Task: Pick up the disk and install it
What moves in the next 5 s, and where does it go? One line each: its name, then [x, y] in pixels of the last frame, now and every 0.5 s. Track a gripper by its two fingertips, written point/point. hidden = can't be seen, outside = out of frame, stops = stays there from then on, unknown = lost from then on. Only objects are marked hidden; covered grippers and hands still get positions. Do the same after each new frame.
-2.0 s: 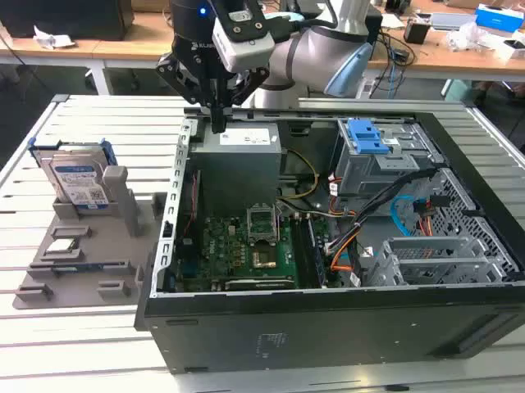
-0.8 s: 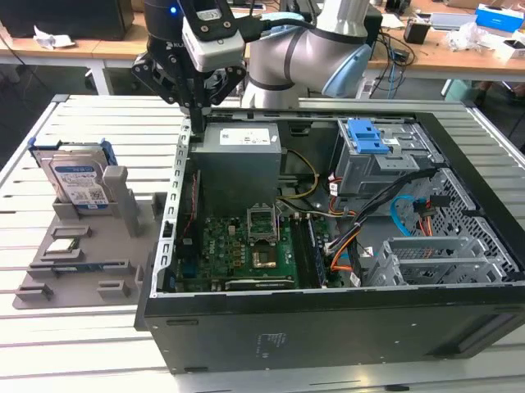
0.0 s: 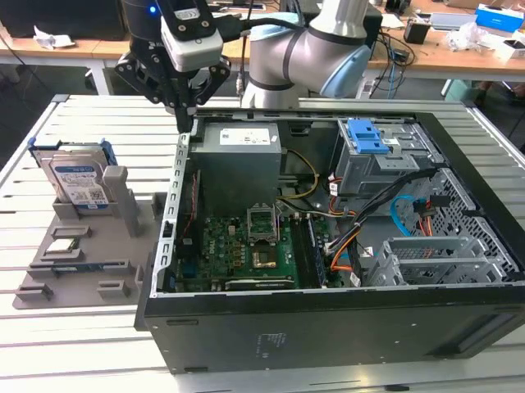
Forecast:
black two-finger gripper: [181, 132]/[188, 131] [173, 132]/[179, 131] [164, 132]/[171, 131] [155, 132]/[162, 131] [147, 132]/[154, 131] [141, 132]/[147, 131] [134, 132]/[141, 131] [128, 132]/[135, 131] [122, 132]/[129, 131] [116, 132]/[123, 131] [110, 132]/[117, 131]

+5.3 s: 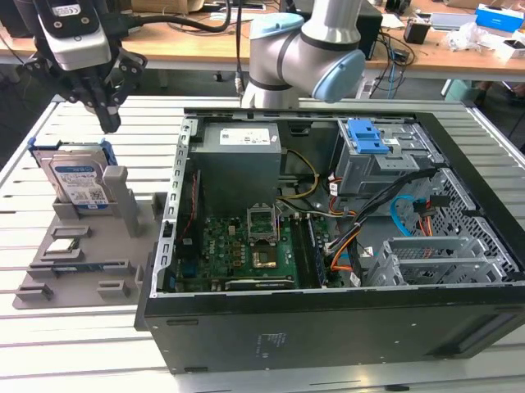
black two-finger gripper: [107, 132]/[113, 131] [98, 132]/[105, 131] [91, 132]/[98, 131] [85, 132]/[92, 131] [77, 132]/[84, 131] [71, 132]/[78, 131] [65, 132]/[72, 131] [59, 132]/[65, 131] [53, 132]/[59, 131] [47, 132]/[54, 131] [42, 132]/[48, 131]

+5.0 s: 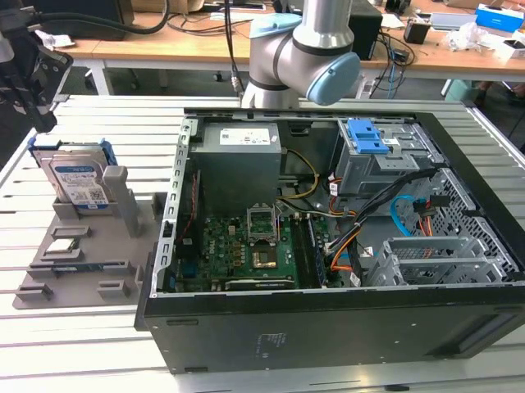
black two-finger gripper: [42, 132]/[48, 131] [36, 132]/[42, 131] [30, 132]/[36, 131] [23, 132]/[29, 131] [16, 132]/[23, 131] [11, 132]/[18, 131] stops

